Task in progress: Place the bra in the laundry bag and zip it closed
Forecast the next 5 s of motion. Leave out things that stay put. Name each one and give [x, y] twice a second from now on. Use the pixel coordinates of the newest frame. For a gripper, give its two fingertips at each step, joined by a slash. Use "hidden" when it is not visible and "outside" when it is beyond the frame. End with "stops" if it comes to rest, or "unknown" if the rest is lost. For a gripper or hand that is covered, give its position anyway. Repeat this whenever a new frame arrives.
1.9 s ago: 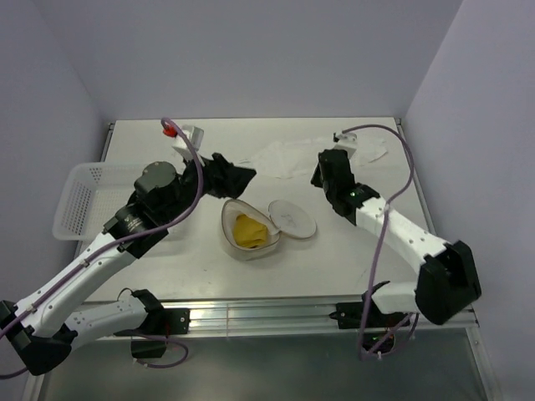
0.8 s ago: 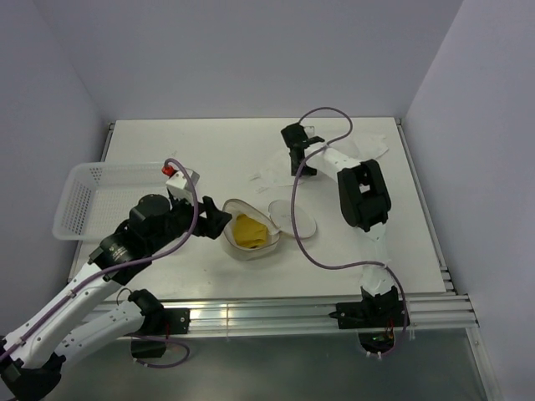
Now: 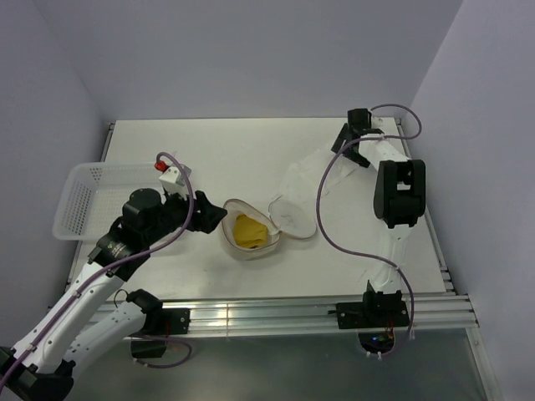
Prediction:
white bra: [324, 167] [320, 169] [316, 171] [314, 177] [348, 118] [308, 156] [288, 167] [280, 167] [281, 166] [266, 191] [258, 222]
robot's left gripper: [204, 203]/[226, 210] [203, 201]/[222, 208] [202, 200]/[221, 206] [203, 199]/[222, 205] [216, 188]/[235, 197] [235, 177]/[254, 193] [262, 183]/[277, 204] [262, 197]/[275, 219] [273, 192]/[284, 209] [272, 203]/[272, 204] [271, 217]/[271, 218]
robot's right gripper: [339, 154]/[360, 164] [345, 136]/[362, 149] [346, 148]/[355, 155] [350, 150]/[350, 150] [349, 100]/[349, 100] [326, 116]/[326, 116] [293, 130]/[293, 130] [294, 126]/[294, 126] [290, 129]/[290, 129] [287, 134]/[307, 128] [278, 180]/[292, 145]

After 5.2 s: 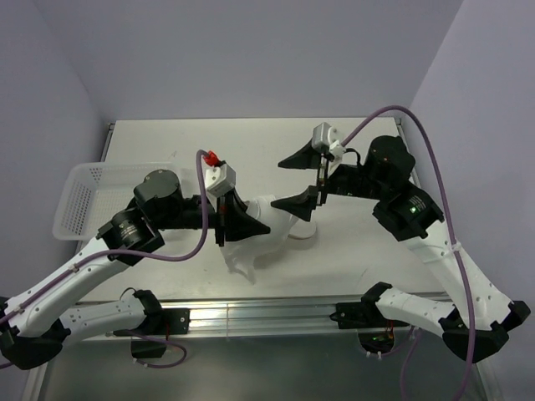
white bra: [258, 233] [255, 240] [254, 237] [255, 231] [258, 207] [262, 192] [262, 196] [260, 202] [261, 216] [259, 231] [253, 234]
robot's left gripper: [270, 228]/[270, 228] [267, 240]/[267, 240] [264, 239]/[264, 240] [258, 226]/[260, 239] [216, 205]/[230, 221] [216, 217]/[226, 218] [216, 227]/[227, 225] [226, 221]/[226, 221] [225, 218]/[225, 218] [228, 215]/[228, 215] [233, 216]/[233, 216]
robot's right gripper: [271, 202]/[278, 165] [274, 232]/[270, 195] [268, 245]/[263, 214] [265, 225]/[265, 216] [267, 199]/[268, 198] [274, 180]/[275, 179] [272, 189]/[272, 188] [270, 192]/[271, 191] [266, 207]/[267, 206] [257, 225]/[258, 224] [248, 223]/[249, 222]

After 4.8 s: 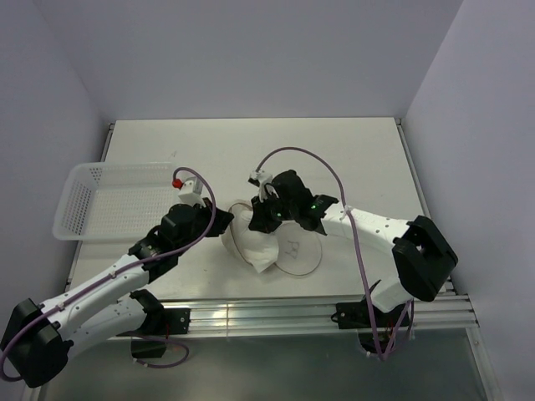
white bra: [257, 237] [247, 227] [245, 221] [250, 218] [249, 220] [251, 221] [250, 221] [250, 221] [253, 220] [272, 212] [281, 213]
round mesh laundry bag: [267, 238] [257, 222] [253, 215] [257, 212] [257, 214] [254, 219] [252, 219] [252, 219] [256, 217] [277, 204] [287, 208]
yellow garment: hidden hidden hidden hidden hidden [260, 227] [258, 225] [258, 225] [260, 225] [280, 222] [288, 222]
robot's left gripper: [232, 215]/[232, 215] [236, 220]/[236, 220] [244, 222]/[244, 222] [253, 225]/[253, 225] [255, 235]/[255, 235] [245, 227]/[245, 227] [243, 227]/[243, 227] [242, 228]/[242, 228] [241, 227]/[241, 227] [249, 195]/[249, 195] [254, 203]/[254, 203]
robot's right gripper: [249, 227]/[250, 226] [243, 209]/[244, 208] [242, 211]/[243, 211] [253, 201]/[255, 201] [251, 214]/[254, 215] [246, 200]/[271, 202] [287, 205]/[308, 215] [281, 194]/[299, 208] [295, 187]/[296, 189] [312, 174]/[312, 174] [323, 186]/[323, 186]

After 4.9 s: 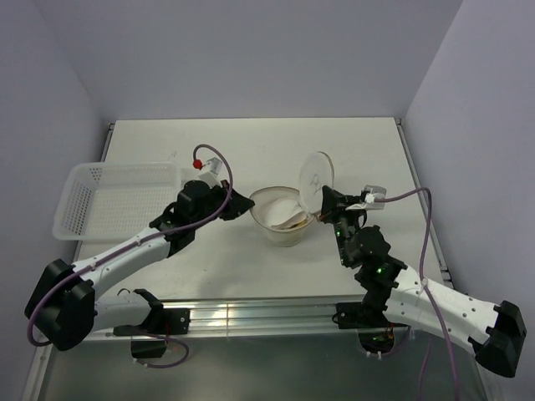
white bra: [282, 213] [278, 213] [271, 214] [264, 209] [260, 208] [259, 209] [259, 209] [259, 209] hidden hidden hidden
round mesh laundry bag: [288, 207] [276, 210] [268, 209] [265, 198] [261, 197] [258, 201] [258, 201] [258, 201] [261, 202] [264, 203] [267, 203]
yellow garment: [288, 222] hidden [277, 225] [269, 217] [264, 216] [262, 216] [262, 216] [262, 216] hidden hidden hidden
robot's left gripper: [253, 202]/[253, 202] [252, 201]/[252, 201] [247, 197]/[247, 197] [245, 180]/[251, 179] [224, 184]/[243, 176] [208, 197]/[225, 189] [239, 215]/[250, 210] [249, 217]/[251, 216] [238, 209]/[244, 207] [251, 215]/[260, 214] [276, 213]/[287, 210]
robot's right gripper: [325, 186]/[325, 186] [266, 213]/[278, 205] [267, 193]/[286, 181] [280, 195]/[296, 194] [279, 196]/[295, 200] [278, 193]/[294, 199] [279, 197]/[291, 201] [281, 199]/[282, 199] [284, 203]/[284, 203] [286, 199]/[286, 199] [285, 199]/[285, 199]

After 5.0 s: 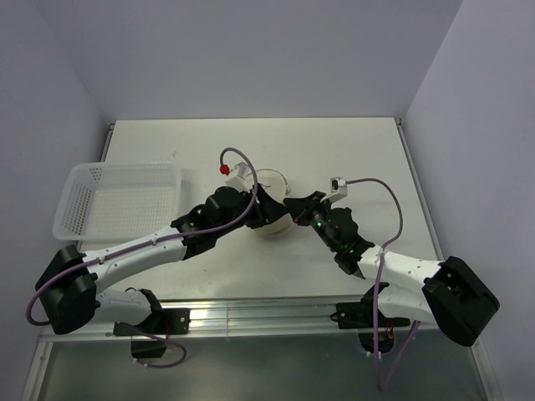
robot's left gripper: [277, 212]/[288, 209] [276, 212]/[286, 209] [278, 209]/[288, 206] [277, 208]/[283, 205] [279, 207]/[279, 207] [271, 215]/[271, 215] [251, 215]/[251, 215] [245, 214]/[245, 214] [261, 207]/[261, 207] [265, 213]/[265, 213] [245, 218]/[245, 218]
robot's right gripper: [285, 199]/[285, 199] [287, 200]/[287, 200] [288, 199]/[288, 199] [289, 198]/[289, 198] [290, 199]/[290, 199] [287, 201]/[287, 201] [287, 195]/[287, 195] [278, 173]/[292, 177] [274, 213]/[288, 216] [271, 206]/[282, 209] [283, 197]/[283, 197]

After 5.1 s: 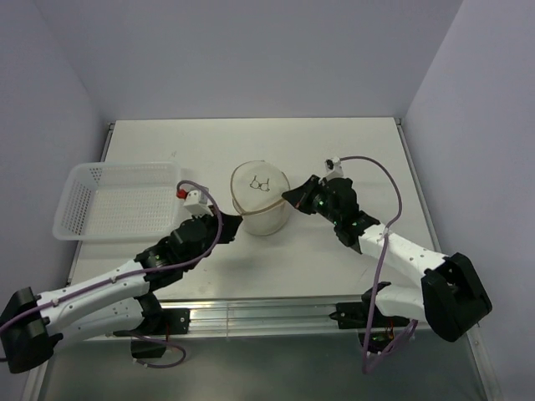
round mesh laundry bag: [261, 198] [243, 202] [248, 206] [251, 203] [235, 196] [240, 210] [240, 210] [240, 208] [245, 205] [250, 206] [249, 203]
robot's left gripper: [240, 217]/[240, 217] [241, 217]/[241, 217] [256, 220]/[256, 220] [248, 222]/[248, 222] [236, 219]/[236, 219] [250, 221]/[250, 221] [252, 220]/[252, 220] [239, 220]/[239, 220] [240, 221]/[240, 221] [256, 215]/[256, 215] [255, 217]/[255, 217]
robot's right gripper: [285, 194]/[285, 194] [274, 176]/[288, 181] [262, 209]/[274, 213] [274, 193]/[274, 193] [258, 173]/[267, 175] [260, 207]/[273, 210] [260, 205]/[263, 206] [269, 188]/[269, 188] [263, 182]/[274, 184] [259, 203]/[271, 207] [264, 200]/[264, 200]

